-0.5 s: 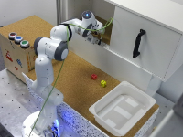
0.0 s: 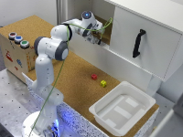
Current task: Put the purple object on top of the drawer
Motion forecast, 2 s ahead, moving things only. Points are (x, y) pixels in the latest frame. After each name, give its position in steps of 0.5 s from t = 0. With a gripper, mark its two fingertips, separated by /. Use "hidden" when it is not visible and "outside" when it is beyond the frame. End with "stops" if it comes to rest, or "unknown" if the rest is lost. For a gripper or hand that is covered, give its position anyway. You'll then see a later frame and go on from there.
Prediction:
gripper: (97, 31)/(94, 30) (95, 30)/(92, 28) (91, 30)/(87, 29) (84, 28)/(80, 27) (70, 27)/(66, 27)

